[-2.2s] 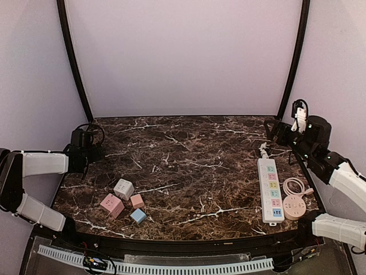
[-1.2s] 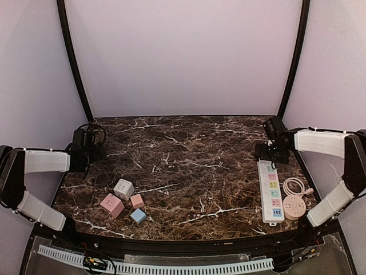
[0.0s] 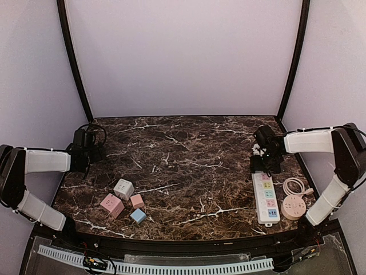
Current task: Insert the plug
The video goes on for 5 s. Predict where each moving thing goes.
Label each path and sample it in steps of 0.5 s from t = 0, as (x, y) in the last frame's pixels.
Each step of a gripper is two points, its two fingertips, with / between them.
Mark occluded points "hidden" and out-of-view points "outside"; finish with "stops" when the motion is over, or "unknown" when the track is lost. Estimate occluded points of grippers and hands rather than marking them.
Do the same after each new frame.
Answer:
white power strip with colored sockets: (265, 191) (229, 178) (209, 169) stops
white cube adapter: (124, 189) (124, 189) (124, 189) (124, 189) (124, 189) (127, 183) (147, 167) (163, 160) (172, 165) (175, 167) (176, 166)
robot's left gripper: (82, 157)/(101, 150) (102, 158)/(123, 157) (114, 163)/(134, 165) (110, 172)/(131, 176) (113, 188)/(132, 194) (118, 184)/(130, 188) (136, 162)/(146, 169) (159, 155)/(166, 167) (165, 161)/(172, 175) (169, 159)/(175, 173) (168, 155)/(178, 175)
robot's right gripper: (252, 170)/(269, 171) (214, 157)/(231, 157) (194, 145)/(214, 147) (202, 129)/(223, 132) (207, 137)/(228, 138) (208, 137)/(229, 137) (197, 135)/(215, 136) (175, 162)/(191, 161) (166, 161)/(182, 162) (166, 165)/(179, 167) (169, 165)/(178, 166)

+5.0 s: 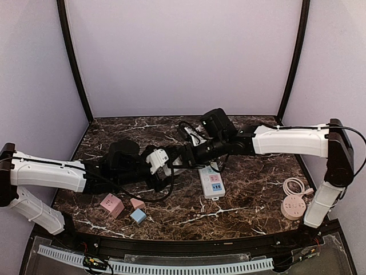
white cube adapter: (176, 166) (189, 163) (211, 154) (212, 149) (208, 145) (209, 144) (209, 143) (210, 145) (211, 148) (209, 144) (208, 143)
robot's left gripper: (167, 153)/(178, 176) (144, 153)/(161, 174) (126, 153)/(149, 166) (113, 154)/(136, 163) (106, 156)/(129, 163) (105, 156)/(128, 162) stops
robot's right gripper: (169, 166)/(178, 167) (187, 164)/(198, 163) (204, 155)/(217, 153) (207, 151)/(219, 150) (202, 146)/(213, 145) (205, 143)/(217, 141) (204, 143)/(215, 142) (204, 144)/(215, 143) (205, 150)/(216, 149) (203, 142)/(215, 141) (203, 143)/(214, 142)

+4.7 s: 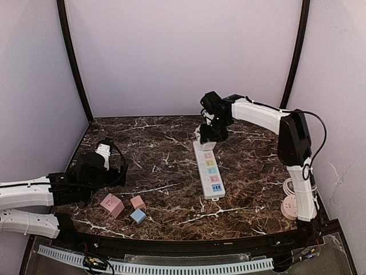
white power strip with colored sockets: (209, 170) (209, 170) (209, 170) (210, 170) (212, 171) (216, 174) (219, 175) (219, 175) (221, 175) (222, 175) (225, 176)
white cube adapter: (208, 143) (208, 143) (209, 144) (210, 145) (212, 146) (215, 147) (217, 149) (217, 149) (217, 149) (218, 149) (220, 150)
robot's right gripper: (202, 143)/(214, 142) (203, 143)/(214, 142) (204, 144)/(216, 143) (205, 145)/(216, 144) (211, 149)/(222, 148) (212, 150)/(224, 149) (213, 151)/(225, 150) (213, 151)/(224, 149) (213, 152)/(224, 149) (215, 151)/(226, 148) (216, 151)/(228, 148)

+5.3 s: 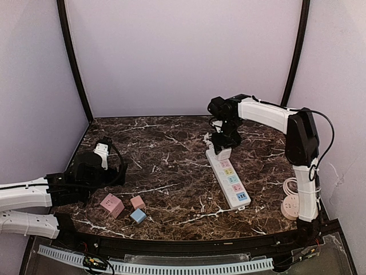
large pink cube adapter: (112, 206) (112, 206) (112, 206) (112, 206) (112, 206) (112, 206) (112, 206) (112, 206) (112, 206) (110, 207) (105, 209)
robot's left gripper: (103, 158)/(127, 164) (103, 158)/(127, 164) (103, 158)/(127, 165) (104, 159)/(127, 165) (105, 159)/(128, 166) (107, 162)/(130, 169) (118, 166)/(140, 173) (125, 176)/(143, 183) (136, 171)/(158, 179) (133, 182)/(156, 184) (129, 206)/(149, 204)
robot's right gripper: (218, 153)/(229, 150) (218, 154)/(229, 151) (213, 156)/(223, 151) (213, 156)/(223, 151) (212, 155)/(224, 150) (207, 143)/(226, 138) (208, 159)/(229, 153) (214, 155)/(234, 150) (219, 168)/(239, 165) (221, 169)/(241, 169) (221, 167)/(242, 168)

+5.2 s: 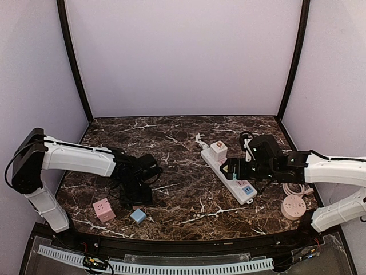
small pink plug: (137, 202) (143, 199) hidden hidden (168, 192) (168, 192) (168, 192) (169, 191) (170, 191) stops
robot's left gripper: (132, 207)/(149, 205) (135, 205)/(147, 204) (148, 197)/(158, 198) (160, 200)/(177, 199) (188, 200)/(205, 199) (171, 179)/(184, 189) (160, 183)/(164, 200) (162, 181)/(161, 195) (165, 184)/(163, 198) (168, 186)/(167, 195) (168, 188)/(167, 199)
robot's right gripper: (221, 168)/(241, 169) (219, 170)/(239, 170) (220, 169)/(241, 169) (222, 168)/(243, 168) (223, 167)/(244, 167) (228, 165)/(247, 164) (227, 164)/(245, 163) (226, 165)/(245, 163) (225, 166)/(243, 164) stops

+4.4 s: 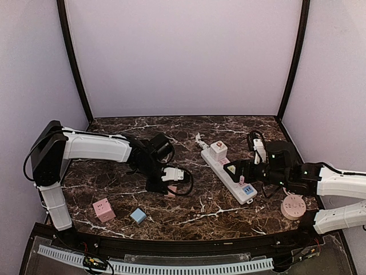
small pink plug: (171, 191) (172, 191) (173, 191) (181, 188) (187, 179) (192, 175) (195, 175) (196, 176) (200, 173) (208, 167) (221, 158)
robot's left gripper: (167, 186)/(166, 194) (168, 187)/(167, 197) (169, 189)/(169, 198) (176, 187)/(177, 196) (185, 175)/(187, 185) (189, 175)/(191, 184) (192, 174)/(195, 184) (193, 174)/(195, 184) (194, 174)/(197, 185) (188, 166)/(197, 189) (169, 154)/(184, 175)
robot's right gripper: (224, 166)/(243, 164) (224, 167)/(242, 165) (224, 168)/(242, 165) (224, 164)/(242, 163) (220, 165)/(235, 165) (204, 171)/(216, 173) (193, 173)/(204, 175) (192, 176)/(200, 178) (195, 178)/(199, 179) (204, 167)/(209, 167) (221, 159)/(226, 157)

